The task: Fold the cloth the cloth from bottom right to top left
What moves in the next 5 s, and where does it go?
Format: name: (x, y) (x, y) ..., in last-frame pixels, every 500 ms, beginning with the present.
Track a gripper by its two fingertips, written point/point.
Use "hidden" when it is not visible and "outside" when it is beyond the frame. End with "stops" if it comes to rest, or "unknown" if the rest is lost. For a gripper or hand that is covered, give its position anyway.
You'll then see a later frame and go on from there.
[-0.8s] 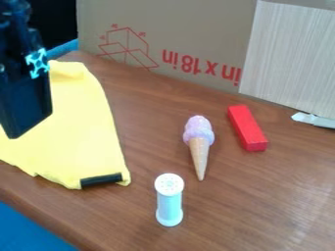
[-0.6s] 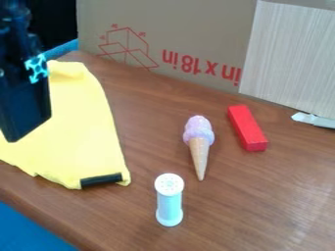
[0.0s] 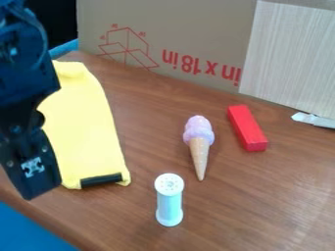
yellow cloth: (62, 127) (62, 127) (62, 127) (62, 127) (62, 127) (61, 128) (59, 132) (58, 130) (59, 123) (61, 113) (63, 98)
black robot gripper: (29, 198)/(57, 183) (57, 209)/(79, 199) (89, 198)/(105, 191) (92, 193)/(105, 187) (97, 199)/(102, 187) (98, 203)/(98, 188) (88, 203)/(87, 189) (74, 173)/(77, 162) (66, 124)/(72, 117) (61, 81)/(69, 77) (68, 61)/(76, 57)

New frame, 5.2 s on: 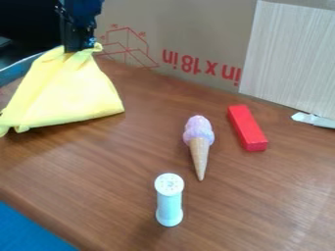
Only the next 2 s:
yellow cloth: (64, 92) (67, 75) (69, 68) (68, 73) (69, 87)
black robot gripper: (71, 52)/(79, 49) (72, 33)/(81, 30) (73, 28)/(81, 25) (69, 27)/(78, 23) (69, 35)/(77, 31)

